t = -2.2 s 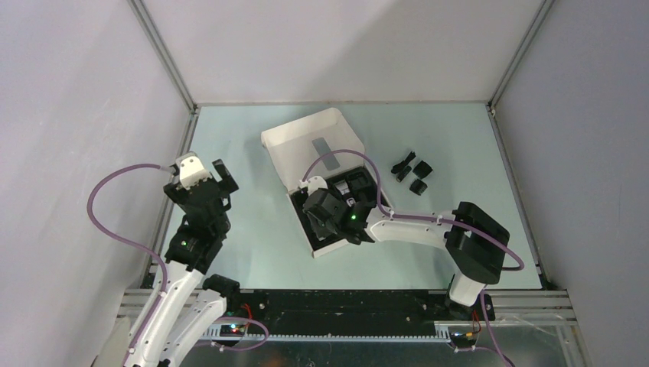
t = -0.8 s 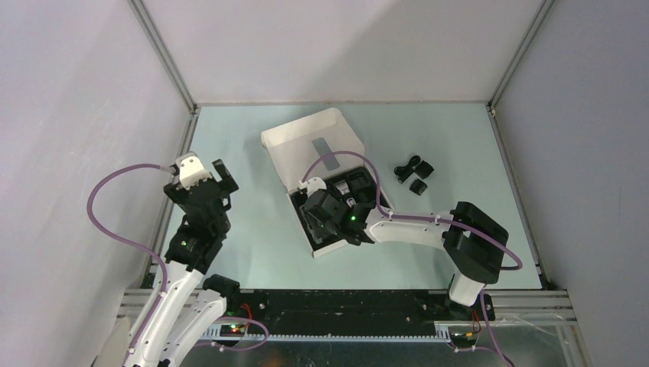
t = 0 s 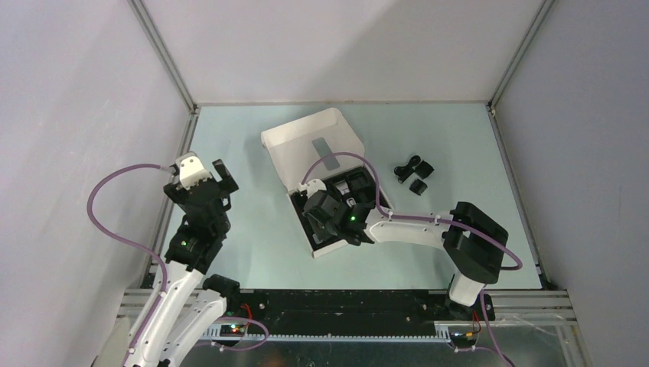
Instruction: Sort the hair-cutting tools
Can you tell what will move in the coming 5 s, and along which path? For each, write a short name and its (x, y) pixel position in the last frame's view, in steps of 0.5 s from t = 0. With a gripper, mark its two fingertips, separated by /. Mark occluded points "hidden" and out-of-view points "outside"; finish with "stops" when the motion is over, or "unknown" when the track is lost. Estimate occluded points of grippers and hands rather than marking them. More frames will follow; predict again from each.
robot's right gripper: (315, 228)/(316, 228) (315, 230)/(316, 229) (317, 227)/(320, 225) (319, 236)/(321, 235) (319, 234)/(323, 232) (358, 176)/(378, 173) (416, 153)/(434, 163) (411, 170)/(421, 178) (407, 172)/(412, 177) (409, 174)/(411, 176) (398, 160)/(400, 160)

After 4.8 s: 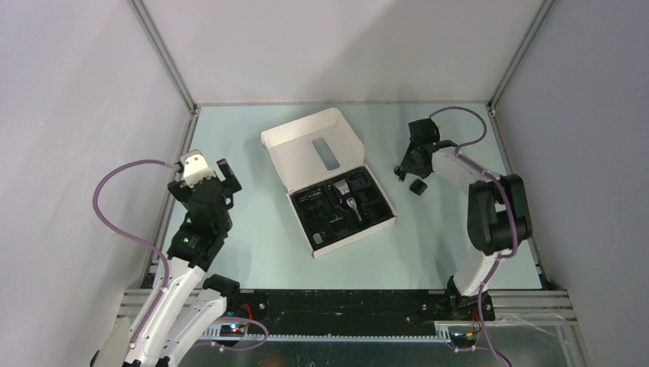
robot's right gripper: (405, 169)/(407, 170) (362, 161)/(365, 161) (332, 184)/(334, 184) (332, 190)/(335, 189) (329, 192)/(337, 189) (332, 191)/(334, 190) (333, 192)/(333, 192) (333, 193)/(333, 193) (337, 170)/(357, 165) (408, 158)/(432, 164) (426, 174)/(447, 182)

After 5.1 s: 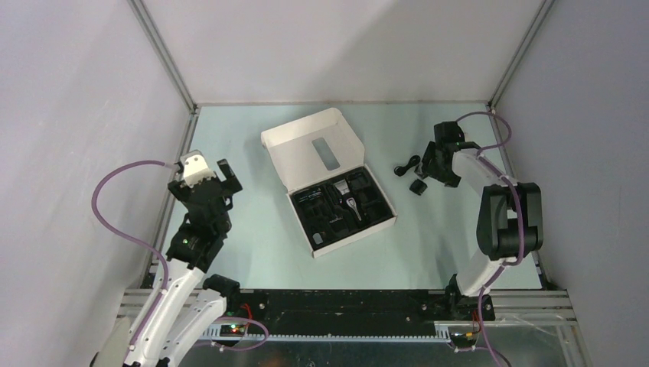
robot's right gripper: (424, 176)/(445, 183) (417, 183)/(436, 190) (410, 182)/(428, 188) (416, 184)/(426, 187) (414, 177)/(421, 178) (416, 177)/(437, 180) (414, 183)/(433, 186) (413, 181)/(429, 183) (413, 184)/(430, 185) (413, 186)/(426, 187) (409, 188)/(419, 187)

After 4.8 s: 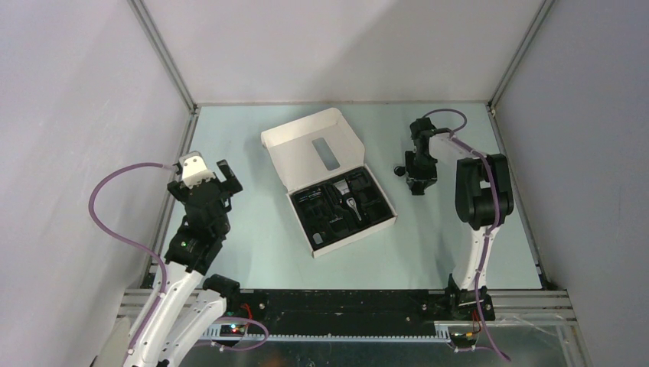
robot's right gripper: (411, 187)/(423, 187) (409, 186)/(415, 185) (409, 184)/(412, 184) (403, 184)/(409, 183) (405, 189)/(410, 187) (410, 188)/(412, 186) (409, 186)/(409, 186) (402, 173)/(402, 173) (378, 167)/(378, 167) (353, 168)/(353, 168) (356, 173)/(356, 173)

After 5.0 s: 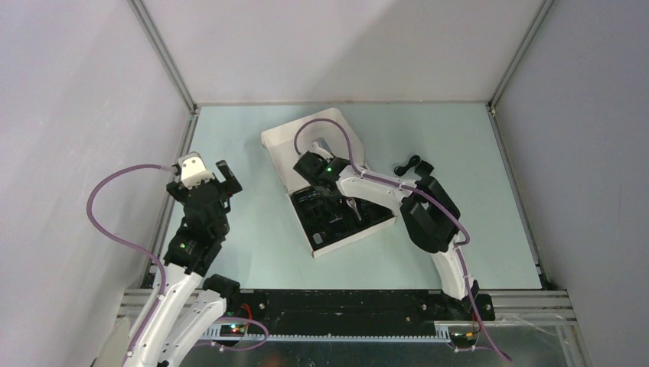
robot's right gripper: (356, 174)/(356, 174) (357, 177)/(357, 177) (352, 184)/(354, 181) (353, 176)/(360, 171) (357, 179)/(363, 176) (358, 180)/(363, 177) (357, 180)/(362, 177) (359, 179)/(364, 175) (365, 163)/(379, 157) (418, 164)/(433, 164) (435, 161)/(449, 164)

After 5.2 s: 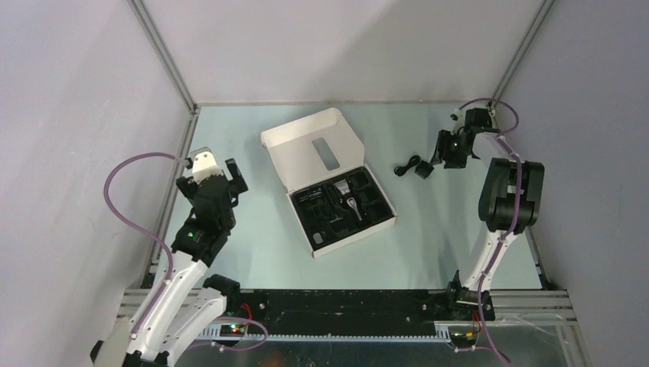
larger black comb guard: (423, 169) (423, 169) (421, 171) (415, 173) (409, 173) (398, 165) (379, 164) (363, 172) (356, 179) (353, 179) (350, 178)
robot's left gripper: (200, 182)/(231, 170) (202, 183)/(233, 171) (201, 182)/(232, 171) (200, 182)/(231, 170) (198, 181)/(230, 169) (218, 176)/(249, 170) (278, 173)/(308, 188) (322, 178)/(346, 203) (331, 176)/(349, 194) (338, 184)/(338, 184) (329, 182)/(329, 182)
robot's right gripper: (431, 163)/(444, 166) (425, 161)/(432, 162) (424, 166)/(428, 167) (418, 171)/(420, 172) (411, 174)/(411, 174) (401, 158)/(401, 158) (382, 166)/(382, 166) (359, 174)/(359, 174) (349, 181)/(349, 181) (346, 179)/(347, 180) (342, 174)/(355, 171)

